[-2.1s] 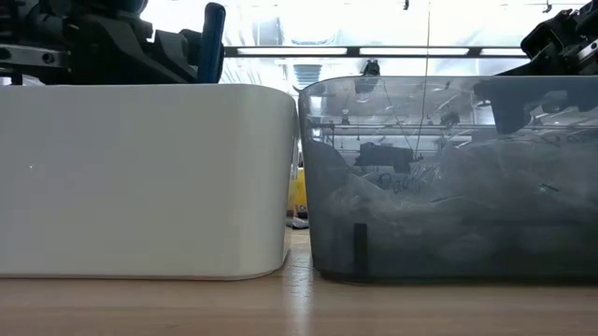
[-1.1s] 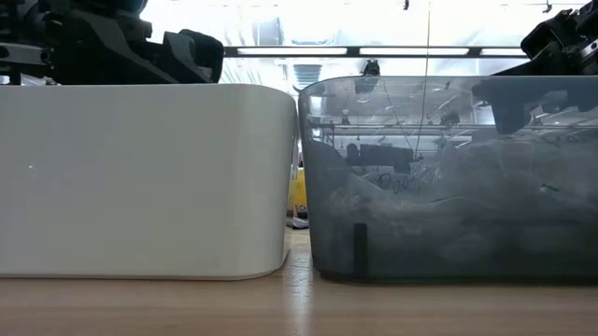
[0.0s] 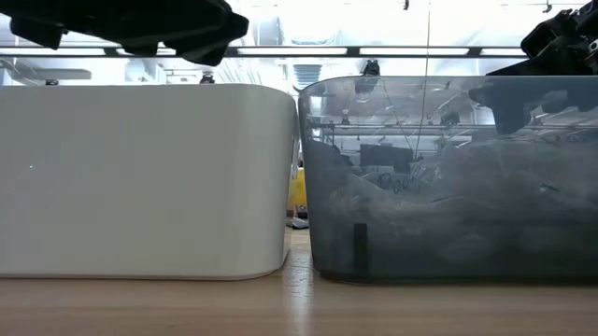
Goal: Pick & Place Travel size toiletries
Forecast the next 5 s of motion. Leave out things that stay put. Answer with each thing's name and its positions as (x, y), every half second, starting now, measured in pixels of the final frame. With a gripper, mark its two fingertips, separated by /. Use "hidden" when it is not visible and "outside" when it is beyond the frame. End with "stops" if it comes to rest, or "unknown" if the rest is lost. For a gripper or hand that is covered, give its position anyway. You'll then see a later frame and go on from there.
robot's left gripper: outside (276, 33)/(264, 23) (291, 62)/(285, 51) (294, 79)/(291, 69) (283, 110)/(280, 103) (270, 151)/(270, 147) (261, 166)/(267, 158) (251, 177)/(261, 167) (232, 190)/(245, 184) (234, 204)/(247, 199) (250, 190)/(263, 179)

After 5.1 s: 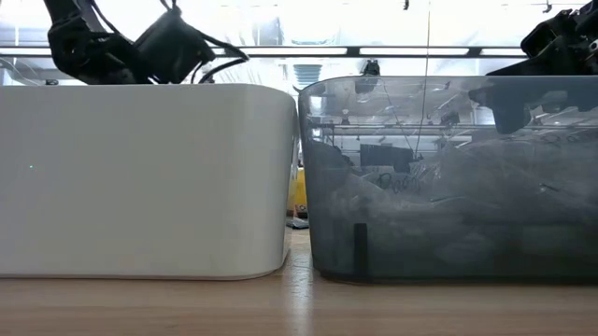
small black container with label: hidden hidden hidden hidden hidden (292, 112) (284, 92) (247, 73) (211, 54) (173, 39) (124, 40)
robot's left gripper: (254, 188)/(266, 174) (259, 209)/(271, 200) (267, 213)/(278, 208) (267, 211)/(273, 209) (275, 144)/(280, 137) (275, 105)/(279, 95) (276, 89)/(277, 77) (271, 70)/(270, 56) (262, 35)/(257, 16) outside outside

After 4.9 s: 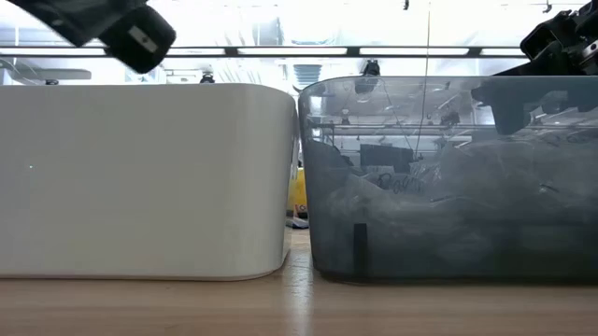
small black container with label: (138, 38) (68, 47) (31, 69) (21, 76) hidden hidden hidden hidden hidden hidden hidden
robot's left gripper: outside outside outside outside outside outside (2, 145)/outside (41, 126)/outside (139, 76)/(120, 62) (176, 114)/(177, 106) (199, 165)/(203, 166)

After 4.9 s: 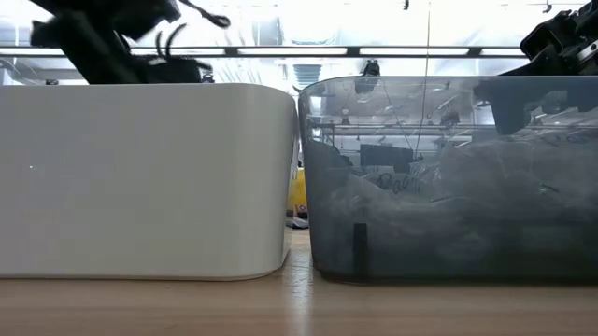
white item in clear plastic bag: hidden hidden hidden hidden hidden hidden (298, 72) (333, 50) (367, 77) (373, 99) (374, 118)
robot's left gripper: (196, 153)/(201, 153) (197, 194)/(201, 198) (195, 197)/(199, 202) (200, 196)/(200, 197) (237, 152)/(237, 152) (280, 92)/(280, 92) (292, 43)/(292, 43) (334, 4)/(334, 4) (375, 19)/(375, 19) (375, 46)/(375, 46) (373, 51)/(374, 46)

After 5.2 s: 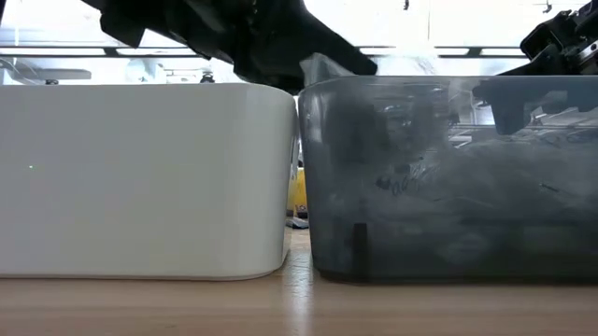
white item in clear plastic bag: (376, 126) (381, 124) (386, 123) stops
robot's left gripper: (374, 50)/(377, 38) (375, 2)/outside outside (320, 21)/(322, 5) (278, 68)/(278, 58) (250, 115)/(250, 111) (263, 121)/(264, 119) (279, 174)/(272, 180) (295, 166)/(289, 174) (290, 194)/(279, 205) (277, 210)/(266, 215)

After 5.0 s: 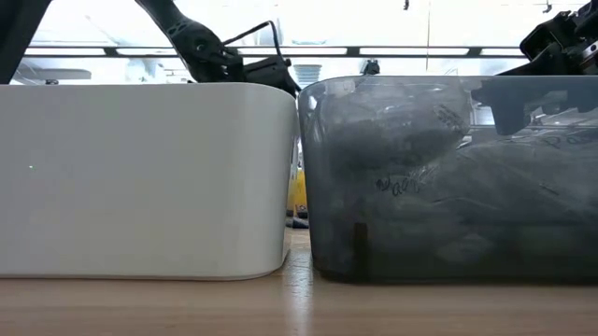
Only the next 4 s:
dark gray tube: (292, 223) (292, 221) hidden hidden (220, 95) (217, 89) (203, 70) (149, 51) (56, 73)
robot's left gripper: (277, 210)/(266, 215) (270, 213)/(265, 215) (263, 190)/(258, 191) (239, 137)/(233, 138) (209, 99)/(204, 99) (206, 93)/(201, 92) (197, 80)/(189, 75) (160, 50)/(143, 34) (51, 67)/(18, 38)

